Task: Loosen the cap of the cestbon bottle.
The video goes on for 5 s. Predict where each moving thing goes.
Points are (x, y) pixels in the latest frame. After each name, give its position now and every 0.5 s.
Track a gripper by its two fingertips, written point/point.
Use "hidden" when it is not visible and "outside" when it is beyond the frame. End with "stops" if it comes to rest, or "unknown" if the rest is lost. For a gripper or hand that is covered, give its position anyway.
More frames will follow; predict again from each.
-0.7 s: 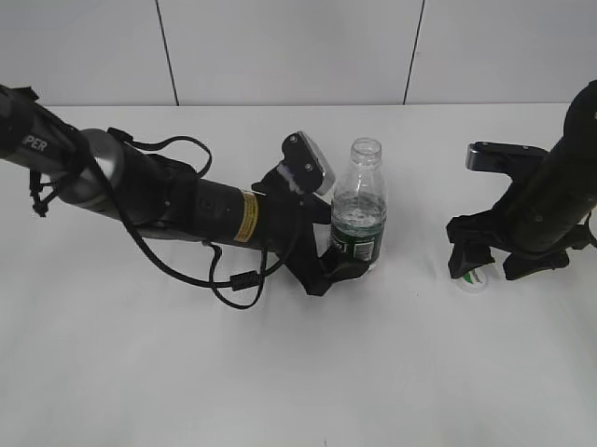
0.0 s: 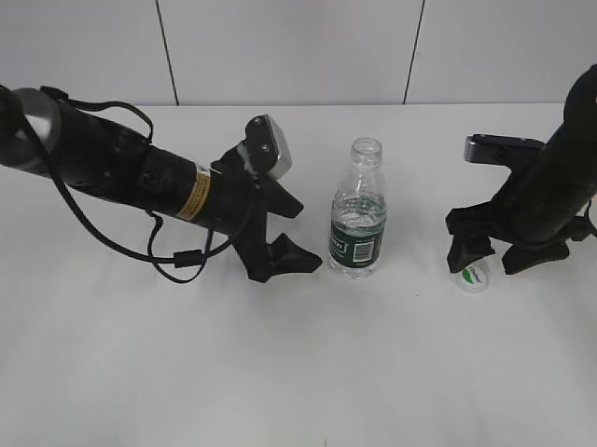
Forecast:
robot's left gripper: (308, 220)/(319, 258) (269, 173)/(282, 212) (136, 95)/(170, 130) (79, 135)/(124, 164) (51, 163)/(99, 187) outside/(38, 204) outside/(24, 204) outside outside outside outside
robot's right gripper: (456, 270)/(503, 269) (454, 251)/(500, 251) (454, 247)/(500, 246) (455, 250)/(501, 248) (484, 211)/(531, 202) (532, 153)/(583, 137) (574, 132)/outside outside outside outside outside

